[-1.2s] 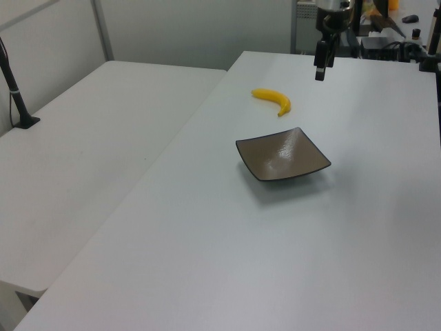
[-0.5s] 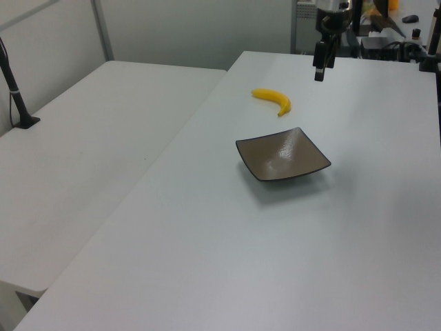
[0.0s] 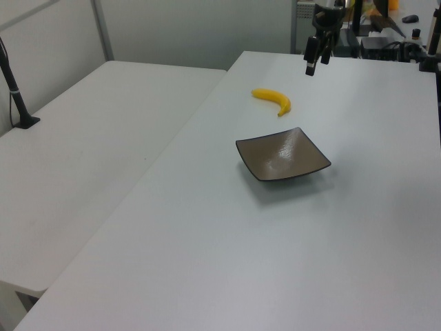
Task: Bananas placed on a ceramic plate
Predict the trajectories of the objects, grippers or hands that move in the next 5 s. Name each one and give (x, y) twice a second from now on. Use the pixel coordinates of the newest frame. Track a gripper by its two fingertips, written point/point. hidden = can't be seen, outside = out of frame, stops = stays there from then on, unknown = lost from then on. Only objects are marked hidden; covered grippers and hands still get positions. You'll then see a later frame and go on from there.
yellow banana: (275, 99) (275, 99) (275, 99) (275, 99) (275, 99) (276, 97) (276, 90) (275, 84) (272, 92) (269, 108) (272, 137)
gripper: (323, 64)/(310, 75) (306, 70)/(288, 78) (299, 71)/(279, 75) (293, 80)/(272, 83) (289, 94)/(269, 97) (281, 97)/(275, 99) (282, 89)/(275, 91) (281, 86)/(274, 87) (276, 93)/(269, 96) (275, 107)/(268, 110) (276, 122)/(266, 128)

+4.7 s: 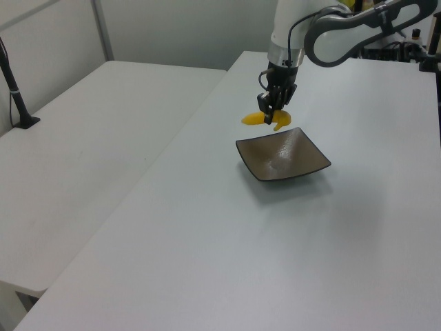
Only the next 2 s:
yellow banana: (268, 119) (276, 153) (269, 154) stops
gripper: (275, 119)/(268, 123) (279, 116)/(263, 127) (299, 98)/(289, 115) (325, 75)/(321, 91) (339, 73)/(333, 86)

